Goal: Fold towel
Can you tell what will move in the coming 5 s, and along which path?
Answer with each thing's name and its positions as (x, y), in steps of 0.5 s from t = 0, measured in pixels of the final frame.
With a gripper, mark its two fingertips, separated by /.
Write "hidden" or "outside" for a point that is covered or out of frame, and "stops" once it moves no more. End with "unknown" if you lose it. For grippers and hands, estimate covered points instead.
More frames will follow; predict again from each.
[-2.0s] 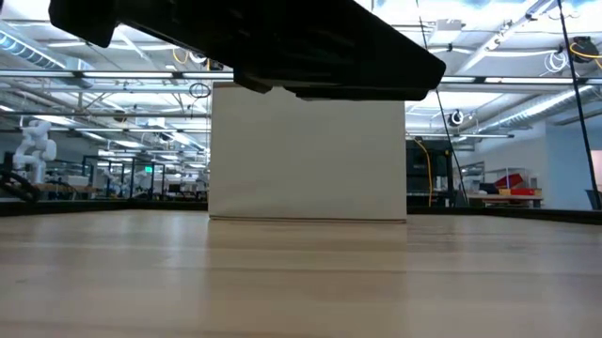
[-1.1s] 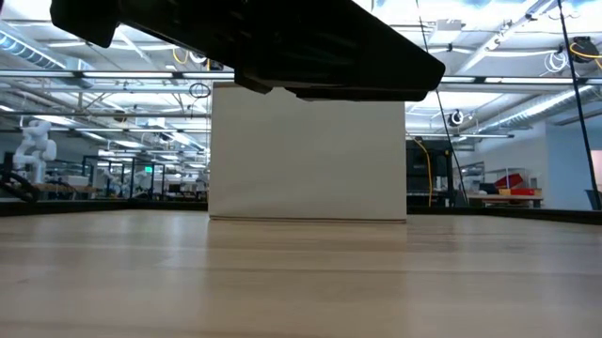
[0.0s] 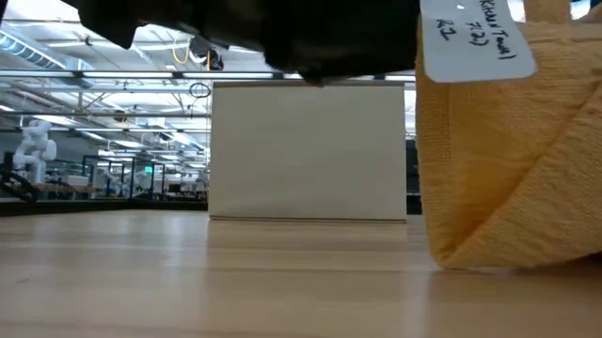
yellow kitchen towel: (536, 146) (523, 146) (513, 146) (513, 146) (494, 130) (472, 124) (450, 121) (428, 118) (414, 129) (424, 153) (400, 164)
robot's left gripper: (442, 58)/(460, 39) (460, 25)/outside (416, 123)/(423, 119) (429, 103)/(432, 101) (380, 52)/(380, 53) outside outside outside outside outside outside
robot's right gripper: outside (555, 72)/(553, 72) (555, 71)/(553, 71) (551, 70)/(550, 71) outside/(576, 62) outside outside outside outside outside outside

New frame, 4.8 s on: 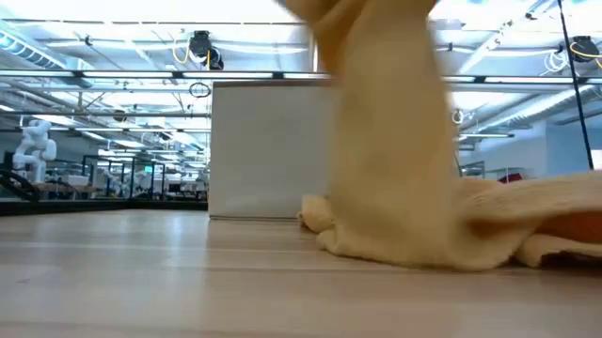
yellow kitchen towel: (419, 164) (372, 164) (351, 164) (342, 164) (341, 164) (350, 160) (360, 156) (384, 145) (390, 131) (339, 120) (266, 101)
robot's right gripper: outside outside (494, 155)/(459, 134) (425, 191)/(411, 175) (396, 198)/(383, 184) (390, 224)/(388, 221) (411, 36)/(411, 36) outside outside outside outside

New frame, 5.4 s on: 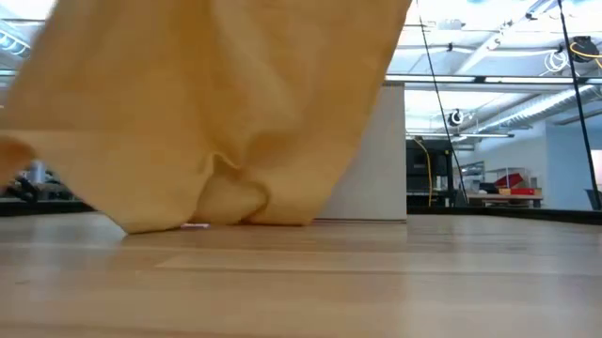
yellow kitchen towel: (202, 84) (282, 99) (306, 127) (291, 118) (275, 110) (267, 109) (284, 139) (301, 169) stops
robot's left gripper: outside outside outside outside outside outside outside outside outside (86, 75)/outside outside

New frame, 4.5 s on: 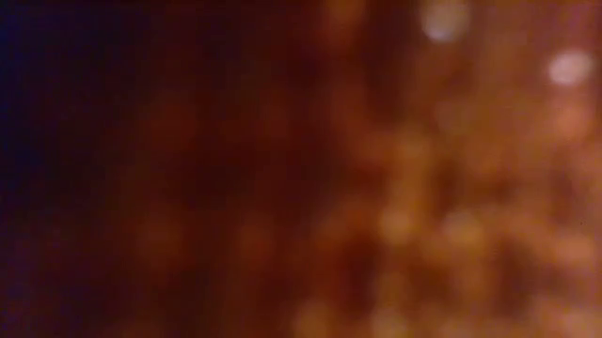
yellow kitchen towel: (301, 169) (301, 169) (301, 169) (301, 169) (301, 169) (278, 184) (250, 195) (263, 180) (261, 205) (259, 230) (259, 235)
robot's left gripper: (86, 75)/outside outside outside (15, 192)/outside outside outside outside outside (55, 65)/(19, 63) outside outside
robot's right gripper: outside outside outside outside outside outside (473, 10)/(473, 10) (398, 26)/(398, 26) (400, 58)/(394, 43) (508, 27)/(476, 32) outside

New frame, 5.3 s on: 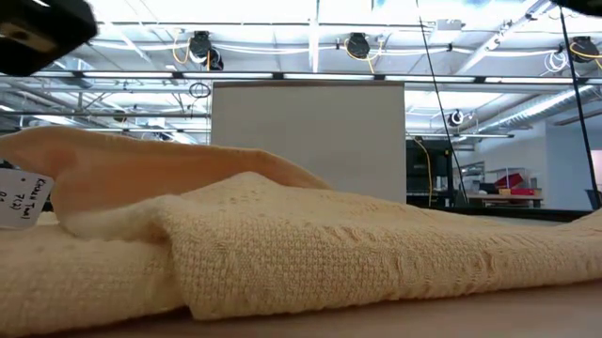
yellow kitchen towel: (259, 237) (257, 238) (257, 238) (255, 240) (264, 231) (277, 220) (289, 213) (301, 222) (296, 239) stops
robot's right gripper: outside outside outside outside outside outside outside outside outside (425, 64)/(392, 72) (275, 139)/(262, 131)

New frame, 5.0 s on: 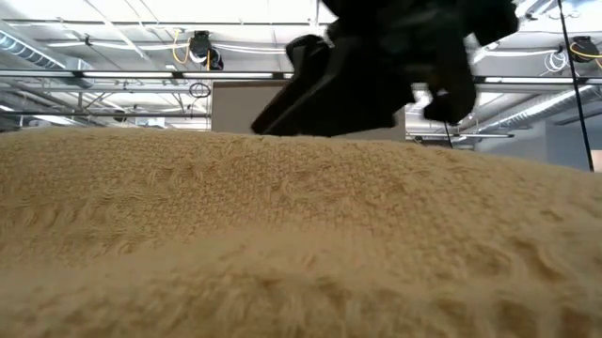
yellow kitchen towel: (296, 239) (296, 244) (293, 249) (294, 255) stops
robot's left gripper: outside outside outside outside outside (106, 24)/(69, 39) (175, 65)/(155, 71) (144, 156)/(130, 156) (160, 168)/(149, 162) (140, 190)/(127, 181) (148, 187)/(140, 183)
robot's right gripper: (275, 139)/(262, 131) (224, 187)/(219, 174) (215, 151)/(215, 150) (264, 161)/(264, 160) (247, 143)/(246, 135) (253, 137)/(246, 133) outside outside/(422, 16) (534, 167)/(481, 179) outside/(536, 195) outside/(546, 221)

